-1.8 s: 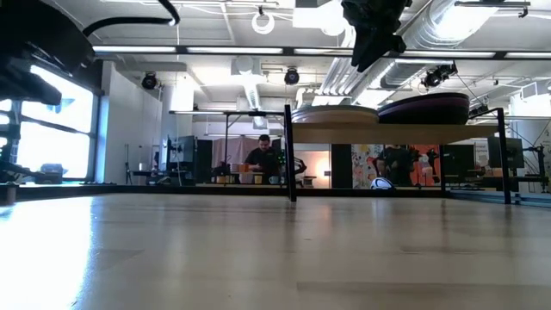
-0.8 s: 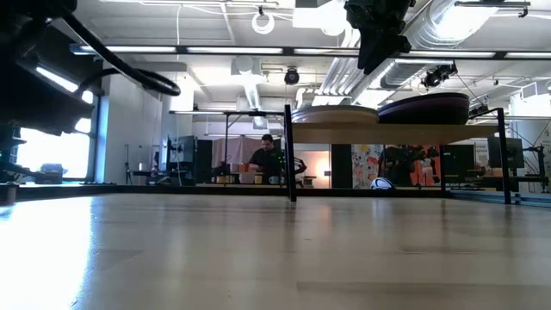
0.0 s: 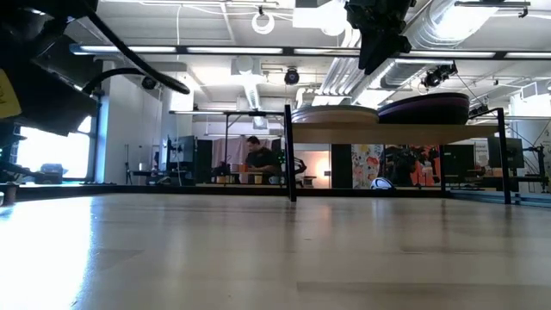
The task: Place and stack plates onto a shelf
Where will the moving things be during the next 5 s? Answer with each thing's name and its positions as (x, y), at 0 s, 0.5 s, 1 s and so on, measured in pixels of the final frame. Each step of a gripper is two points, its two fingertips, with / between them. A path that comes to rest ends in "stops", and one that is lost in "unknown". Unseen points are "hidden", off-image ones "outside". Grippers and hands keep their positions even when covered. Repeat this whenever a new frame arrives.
salmon pink plate: hidden (7, 207) (70, 190) (175, 162) (275, 89) (304, 52) (313, 42) (316, 42) (321, 45) (332, 60) (336, 88)
robot's left gripper: outside outside (20, 191)/(20, 191) (162, 145)/(162, 145) (245, 74)/(245, 74) (265, 53)/(265, 53) (273, 45)/(273, 45) (275, 43)/(276, 42) (283, 41)/(290, 37) (275, 16)/(282, 10) (281, 5)/outside
robot's right gripper: (361, 70)/(366, 74) (362, 71)/(366, 74) (362, 71)/(366, 74) (361, 51)/(365, 56) (368, 36)/(371, 41) (344, 17)/(349, 23) (340, 27)/(347, 31) (346, 33)/(347, 34) (351, 39)/(351, 39) (362, 53)/(362, 53) (362, 88)/(362, 88)

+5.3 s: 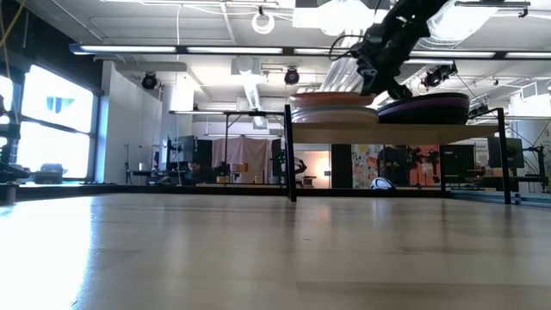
robot's left gripper: outside outside outside outside outside outside outside outside outside (190, 14)/(192, 2) (151, 50)/(148, 38)
robot's right gripper: (361, 103)/(361, 103) (362, 112)/(363, 113) (355, 108)/(363, 115) (363, 98)/(372, 105) (360, 102)/(369, 107) (361, 109)/(369, 113) (357, 98)/(365, 103) (366, 48)/(370, 55) (396, 53)/(395, 62) (408, 85)/(406, 95) (408, 87)/(406, 98)

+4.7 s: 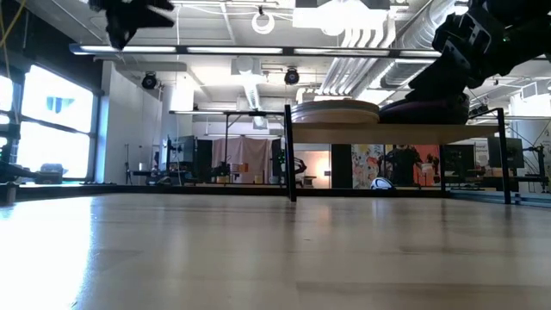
robot's left gripper: (176, 22)/(176, 9) (146, 63)/(143, 52) (140, 100)/(135, 92) (141, 104)/(138, 96) (142, 104)/(138, 97) (142, 102)/(138, 98) (142, 102)/(138, 98) (148, 99)/(145, 94) (154, 107)/(154, 103) stops
robot's right gripper: (408, 87)/(406, 98) (407, 88)/(406, 98) (409, 91)/(407, 101) (420, 109)/(418, 118) (405, 109)/(403, 118) (407, 121)/(404, 128) (409, 128)/(408, 136) (417, 109)/(414, 118) (425, 71)/(420, 83) (424, 76)/(420, 88) (424, 77)/(420, 88)

